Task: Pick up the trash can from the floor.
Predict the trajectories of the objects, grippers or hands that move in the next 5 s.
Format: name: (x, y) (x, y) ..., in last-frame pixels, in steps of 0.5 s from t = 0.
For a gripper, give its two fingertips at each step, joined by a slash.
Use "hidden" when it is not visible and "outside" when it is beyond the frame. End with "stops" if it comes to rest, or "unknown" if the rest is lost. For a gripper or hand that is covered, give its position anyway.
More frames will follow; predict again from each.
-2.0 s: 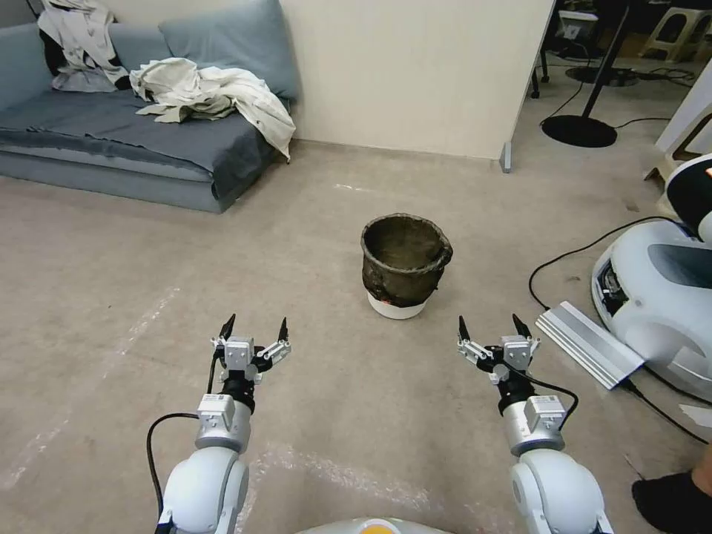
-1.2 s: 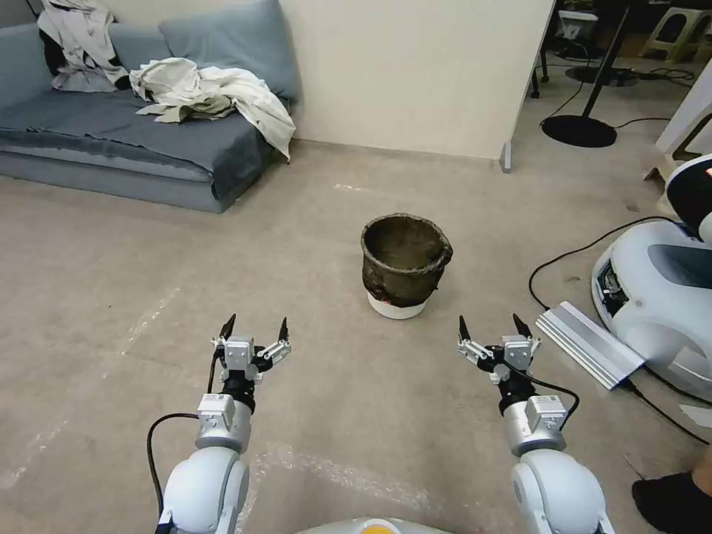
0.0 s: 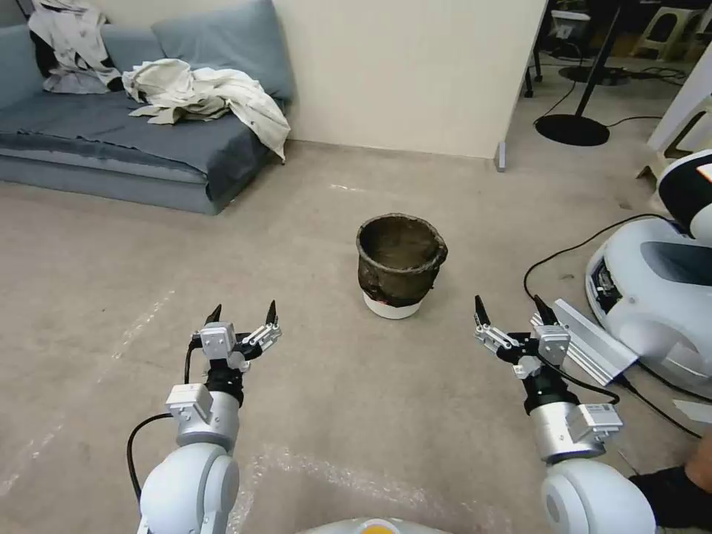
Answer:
white trash can with dark liner: (398, 266) (383, 265) (382, 270) (383, 283) (385, 301) (388, 321) (390, 332) stops
robot's left gripper: (222, 304)/(276, 299) (221, 305)/(274, 299) (225, 303)/(277, 297) (229, 302)/(280, 297) (230, 303)/(281, 297) (232, 303)/(283, 298) (233, 303)/(284, 298) (248, 297)/(297, 292) (318, 309)/(361, 310) (349, 323)/(389, 326) (338, 296)/(379, 297)
robot's right gripper: (538, 295)/(480, 296) (532, 291)/(476, 292) (528, 292)/(473, 292) (527, 292)/(472, 292) (526, 294)/(471, 294) (526, 295)/(470, 295) (525, 293)/(470, 293) (526, 295)/(471, 295) (524, 293)/(470, 294) (524, 299)/(469, 301) (524, 301)/(469, 302)

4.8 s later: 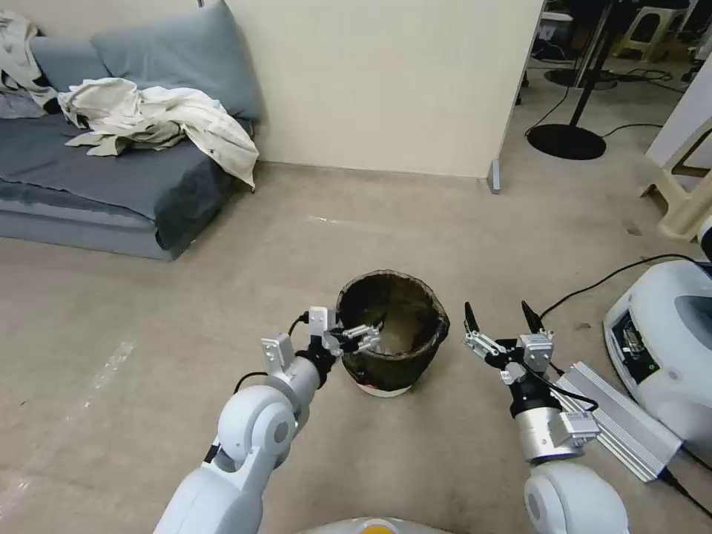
robot's left gripper: (346, 309)/(387, 311) (320, 287)/(362, 286) (310, 295)/(352, 294) (315, 306)/(357, 305) (322, 310)/(363, 309) (332, 309)/(372, 307) (330, 310)/(368, 308) (332, 315)/(359, 314) (342, 319)/(348, 319) (342, 320)/(343, 320) (331, 304)/(331, 304)

